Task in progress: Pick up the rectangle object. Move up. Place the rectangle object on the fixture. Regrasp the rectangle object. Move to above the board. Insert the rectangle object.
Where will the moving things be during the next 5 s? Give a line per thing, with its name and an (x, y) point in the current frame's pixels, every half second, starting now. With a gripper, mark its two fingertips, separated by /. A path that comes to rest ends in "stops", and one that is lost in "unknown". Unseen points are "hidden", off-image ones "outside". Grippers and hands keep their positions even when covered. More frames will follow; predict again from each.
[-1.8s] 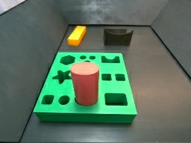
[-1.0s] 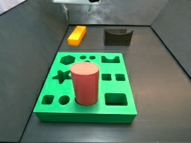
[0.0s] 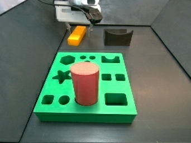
yellow rectangular block: (77, 36) (78, 36) (78, 35) (79, 36) (78, 28) (78, 20) (76, 10) (77, 2) (82, 0) (92, 0) (101, 0)
gripper: (89, 36)/(73, 35) (83, 39)/(76, 38) (83, 38)/(77, 38) (84, 38)/(77, 38) (84, 31)/(77, 31) (84, 23)/(76, 23) (83, 12)/(75, 12) (83, 1)/(74, 1) (89, 4)/(80, 3) (99, 5)/(90, 5) (106, 5)/(97, 5)

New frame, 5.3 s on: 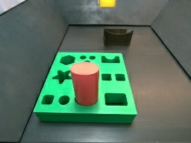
yellow rectangular block: (107, 0) (117, 0) (120, 7) (120, 17) (119, 29) (119, 29) (119, 30) stops
gripper: (112, 5)/(103, 5) (123, 4)/(113, 4) (126, 7)/(117, 7) (124, 25)/(115, 25) (124, 33)/(116, 33) (127, 33)/(112, 33) (131, 23)/(113, 22) (134, 9)/(114, 9) outside outside outside

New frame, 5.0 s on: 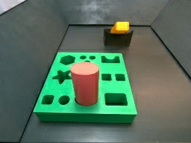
gripper: outside outside outside outside outside outside outside outside outside outside (134, 5)/(113, 4)

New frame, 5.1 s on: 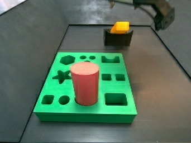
yellow rectangular block: (119, 30) (119, 30) (119, 30) (123, 15) (127, 3) hidden hidden (102, 0) (95, 0) (96, 4) (112, 17)
gripper: (134, 8)/(113, 7) (131, 23)/(112, 22) (125, 30)/(116, 30) (129, 16)/(120, 16) outside outside outside outside outside outside outside

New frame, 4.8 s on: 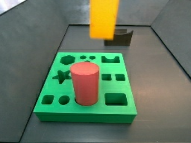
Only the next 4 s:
yellow rectangular block: (105, 10) (123, 27) (123, 52) (120, 72) (107, 73) (111, 75) (114, 75) (115, 76) (119, 77)
green board with shaped holes: (87, 87) (87, 87) (87, 87) (85, 86) (81, 85) (82, 85) (83, 83) (84, 82) (90, 79)
red cylinder peg: (85, 84) (85, 84) (85, 84) (84, 83) (78, 81) (79, 83) (79, 79) (80, 77) (84, 74)
gripper: outside (133, 14)/(111, 15) (136, 48)/(115, 50) (131, 64)/(110, 66) (117, 66)/(97, 68) (121, 70)/(100, 70) (122, 72)/(102, 72) (124, 75)/(105, 74) (127, 74)/(109, 72)

